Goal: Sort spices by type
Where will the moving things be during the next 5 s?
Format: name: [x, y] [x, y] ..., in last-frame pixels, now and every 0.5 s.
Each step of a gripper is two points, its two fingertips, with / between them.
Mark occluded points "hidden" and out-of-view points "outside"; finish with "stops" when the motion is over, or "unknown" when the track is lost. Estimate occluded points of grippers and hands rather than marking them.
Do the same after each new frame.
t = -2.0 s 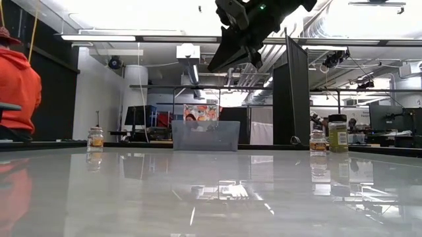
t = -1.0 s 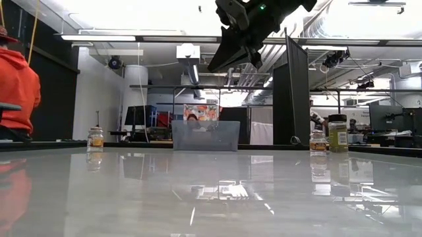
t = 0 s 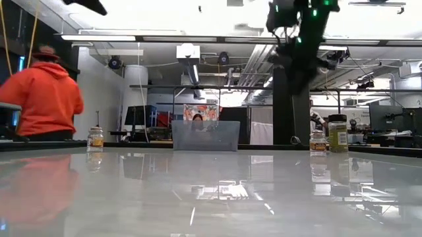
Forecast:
green-label spice bottle with black cap: [338, 134] [339, 134] [339, 134] [343, 141] [335, 144] [337, 144] [338, 144] [335, 144] [334, 144] [331, 144] [323, 131]
robot's left gripper: [108, 15]/outside [122, 26]/[126, 10] [124, 27]/[129, 11] [124, 27]/[130, 12] [125, 26]/[131, 11] [128, 23]/[132, 7] [145, 21]/[154, 4] [146, 23]/[156, 7] stops
robot's right gripper: [290, 96]/[295, 96] [308, 109]/[328, 107] [339, 117]/[339, 117] [343, 123]/[344, 123] [331, 97]/[331, 97] [328, 116]/[345, 117] [332, 140]/[355, 139] [328, 146]/[350, 144] [324, 150]/[346, 149] [324, 148]/[343, 148] [326, 144]/[341, 143]

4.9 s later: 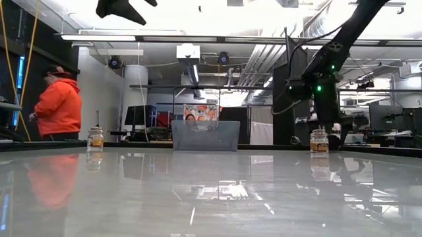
green-label spice bottle with black cap: [330, 142] [295, 88] [251, 45] [244, 37] [242, 34] [242, 29] [241, 22] [237, 20] [201, 12] [175, 4] hidden
robot's left gripper: [145, 23]/[155, 7] [151, 21]/[151, 11] [182, 29]/[173, 24] [216, 46]/[206, 53] [231, 37]/[222, 46] [245, 28]/[234, 37] [248, 20]/[239, 27] [247, 25]/[241, 29] [188, 49]/[182, 50] [184, 4]/outside outside
robot's right gripper: [326, 148]/[341, 147] [292, 95]/[305, 99] [253, 42]/[262, 60] [257, 25]/[262, 51] [261, 26]/[264, 53] [261, 22]/[263, 50] [262, 6]/[262, 37] outside/[260, 37] outside/[252, 42] outside/[229, 18] outside/[224, 1]

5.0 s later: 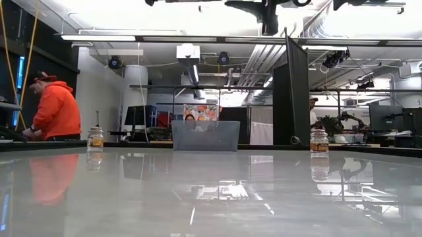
green-label spice bottle with black cap: hidden [206, 0] [212, 2] [194, 0] [200, 2] [205, 4] hidden hidden hidden hidden hidden
robot's left gripper: outside outside [214, 6]/outside outside [197, 6]/outside [209, 11]/outside outside outside outside outside outside
robot's right gripper: outside/[224, 1] outside/[223, 4] outside/[218, 15] outside/[217, 9] outside/[216, 9] outside/[217, 16] outside/[217, 7] outside outside outside outside

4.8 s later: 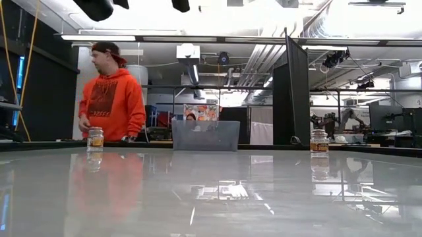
green-label spice bottle with black cap: hidden hidden hidden hidden [243, 9] [232, 19] [229, 37] [229, 53] [227, 54] [225, 51] [195, 56]
robot's left gripper: outside outside outside outside [192, 10]/outside outside [201, 10]/[175, 21] [211, 30]/[183, 46] [215, 38]/[188, 57] [216, 37]/[196, 49] [201, 55]/[187, 64]
robot's right gripper: outside outside outside outside [214, 11]/[218, 35] outside/[210, 10] [205, 16]/[204, 49] [207, 37]/[206, 67] [199, 29]/[197, 60] [200, 30]/[198, 60] [193, 17]/[199, 68]

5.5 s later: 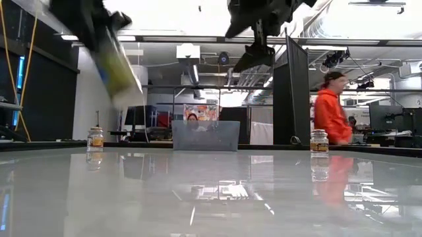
green-label spice bottle with black cap: [115, 69] [9, 23] hidden hidden hidden hidden hidden hidden hidden hidden hidden
robot's left gripper: [116, 60]/[102, 55] [18, 13]/outside outside outside outside [10, 3]/outside outside outside outside outside outside
robot's right gripper: [228, 39]/[236, 72] [233, 63]/[242, 83] [233, 67]/[244, 85] [231, 66]/[244, 85] [231, 66]/[244, 85] [231, 64]/[244, 85] [245, 74]/[256, 91] [245, 75]/[256, 91] stops

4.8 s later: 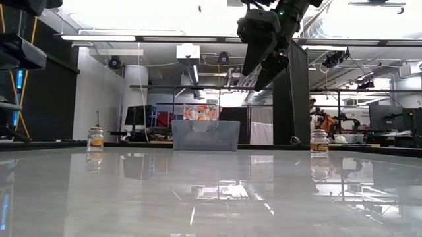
small glass jar with orange label: hidden hidden [171, 63] [184, 104] [185, 128] [185, 138] stops
robot's left gripper: outside outside [158, 49]/[158, 44] [186, 101]/[188, 102] [189, 123]/[188, 124] [188, 134]/[187, 137] [189, 127]/[188, 131] [178, 91]/[182, 92] [108, 111]/[117, 115] [90, 123]/[101, 128] [88, 136]/[101, 139]
robot's right gripper: [245, 77]/[257, 92] [247, 79]/[258, 92] [253, 42]/[265, 60] [248, 54]/[271, 71] [243, 79]/[268, 92] [243, 80]/[268, 93] [242, 80]/[267, 93] [240, 79]/[264, 92] [237, 77]/[259, 90] [233, 74]/[255, 89] [233, 74]/[255, 89]

